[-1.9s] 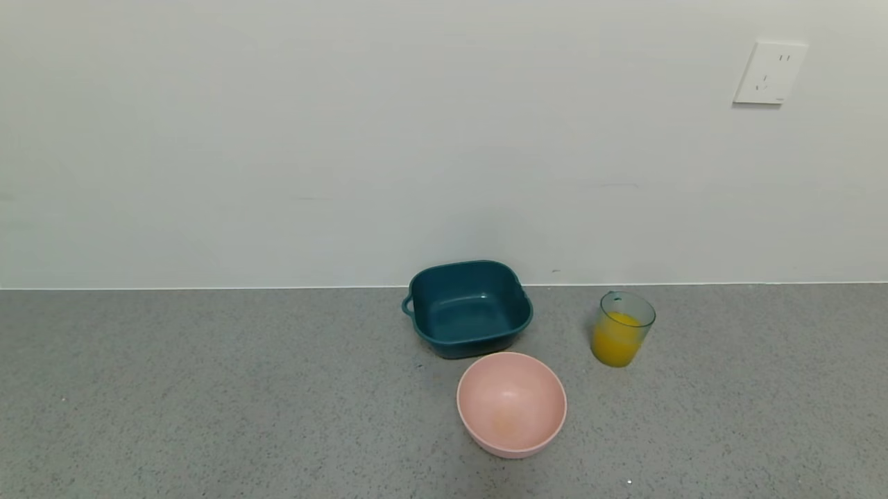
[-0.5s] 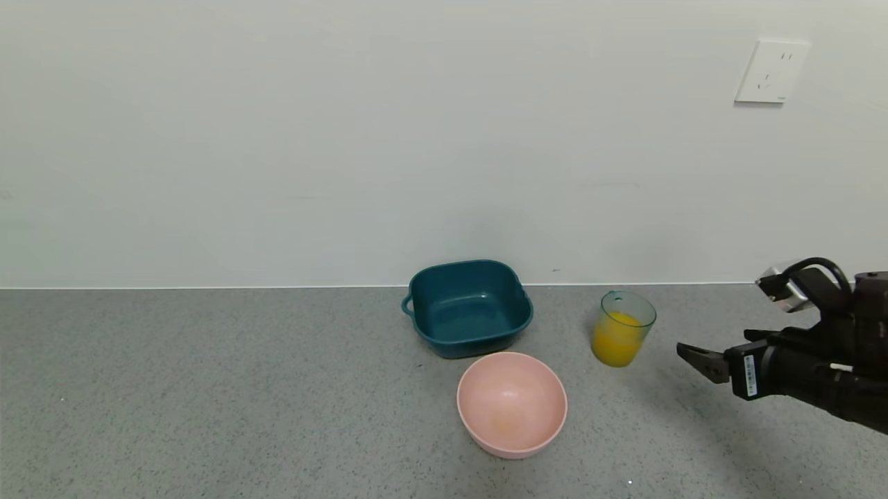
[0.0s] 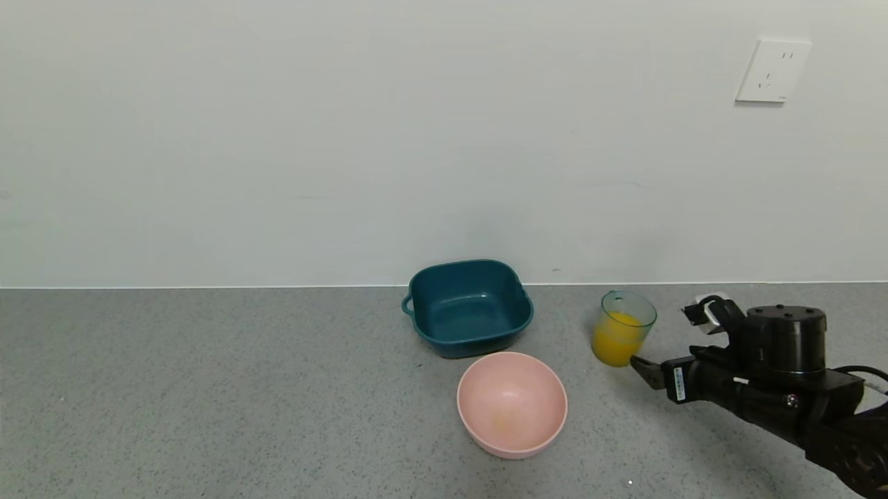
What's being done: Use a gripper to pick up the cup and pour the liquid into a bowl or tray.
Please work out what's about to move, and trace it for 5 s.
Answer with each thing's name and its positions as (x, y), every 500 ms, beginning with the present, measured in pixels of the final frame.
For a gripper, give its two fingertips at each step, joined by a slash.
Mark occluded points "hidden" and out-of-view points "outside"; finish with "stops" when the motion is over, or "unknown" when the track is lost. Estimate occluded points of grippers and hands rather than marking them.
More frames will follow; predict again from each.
orange liquid: (617, 340) (617, 340) (617, 340) (617, 340) (617, 340) (617, 340) (617, 340) (619, 338) (619, 338) (621, 334) (624, 322)
robot's right gripper: (636, 363)/(692, 352) (614, 357)/(668, 348) (602, 355)/(654, 348) (597, 347)/(648, 342) (594, 343)/(644, 340) (590, 334)/(640, 331) (590, 331)/(640, 329) (595, 331)/(633, 330) (595, 331)/(633, 330) (597, 329)/(636, 327) (599, 319)/(639, 316)

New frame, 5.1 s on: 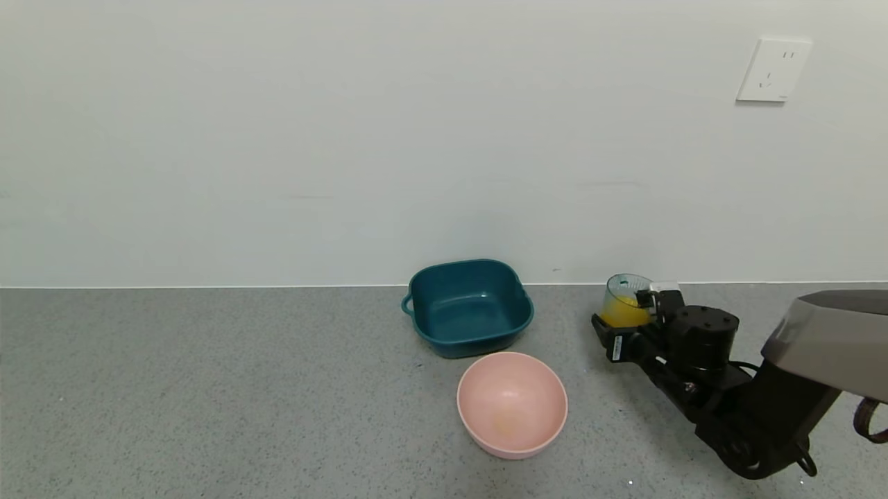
clear blue-tinted cup: (627, 310) (623, 303) (618, 297) (614, 301) (608, 308) (600, 313) (593, 320) (589, 327) (585, 332) (582, 335) (580, 338)
orange liquid: (624, 320) (620, 314) (615, 308) (612, 314) (606, 320) (599, 325) (592, 331) (587, 337) (584, 341) (581, 343) (578, 346)
robot's right gripper: (599, 317)/(640, 315) (597, 307)/(639, 301) (589, 311)/(632, 300) (587, 318)/(631, 303) (582, 326)/(625, 307) (575, 332)/(617, 311) (572, 341)/(613, 315) (573, 347)/(611, 318) (570, 355)/(606, 324) stops

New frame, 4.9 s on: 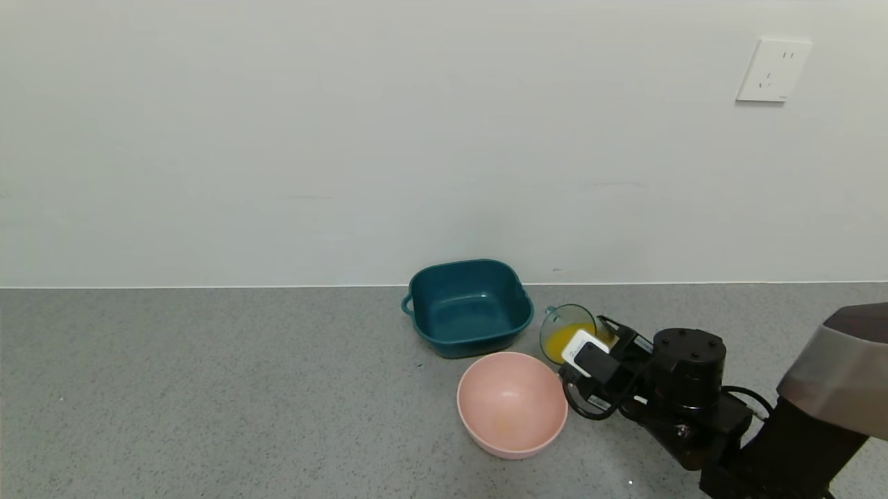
clear blue-tinted cup: (580, 338) (578, 339) (576, 339) (575, 339) (577, 337) (578, 334) (578, 333) (576, 331) (573, 327) (569, 322) (568, 322)
orange liquid: (579, 345) (573, 350) (568, 354) (560, 361) (545, 378) (530, 394) (524, 401) (520, 405) (516, 408) stops
robot's right gripper: (572, 359)/(601, 321) (573, 359)/(598, 320) (574, 357)/(595, 316) (576, 352)/(596, 311) (582, 349)/(600, 307) (582, 347)/(599, 304) (585, 346)/(600, 304) (585, 343)/(597, 300) (580, 334)/(590, 291) (577, 328)/(585, 285) (574, 329)/(579, 286)

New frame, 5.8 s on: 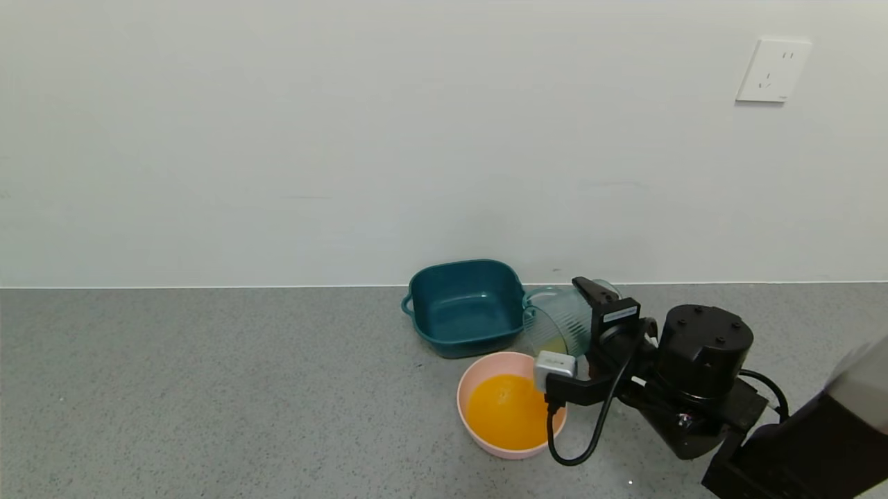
clear blue-tinted cup: (568, 322) (567, 324) (566, 327) (566, 327) (565, 328) (566, 325) (570, 318) (587, 308) (616, 295) (648, 291) (658, 297)
robot's right gripper: (578, 326)/(579, 283) (576, 330)/(572, 288) (577, 329)/(572, 288) (576, 331)/(571, 289) (575, 331)/(571, 290) (572, 332)/(575, 289) (569, 330)/(588, 286) (578, 324)/(615, 286) (589, 313)/(638, 289) (621, 301)/(673, 292) (626, 307)/(671, 304)

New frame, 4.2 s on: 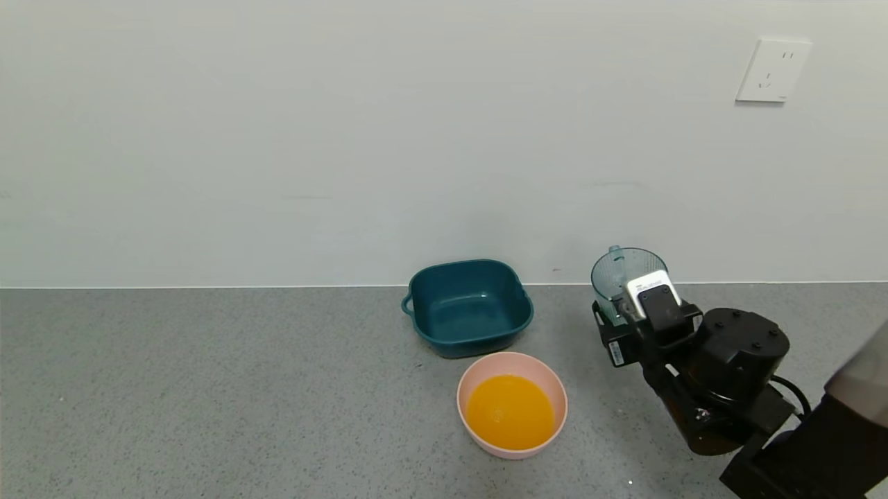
clear blue-tinted cup: (629, 291) (661, 291) (653, 300) (642, 305) (632, 309) (626, 313) (625, 317) stops
robot's right gripper: (602, 305)/(653, 288) (629, 301)/(679, 296) (624, 308)/(668, 305) (614, 312)/(656, 309) (606, 316)/(646, 313) (603, 320)/(642, 317) (602, 322)/(641, 319) (602, 322)/(643, 319) (599, 323)/(646, 320) (603, 330)/(652, 325) (622, 337)/(677, 329)

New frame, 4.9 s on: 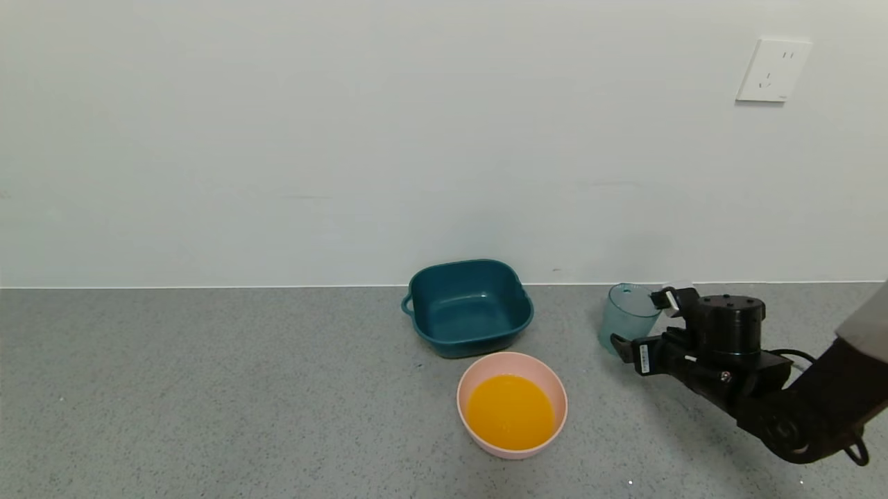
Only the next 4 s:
robot's right gripper: (618, 337)/(671, 329) (667, 328)/(732, 317) (771, 351)/(854, 329) outside outside outside outside outside outside

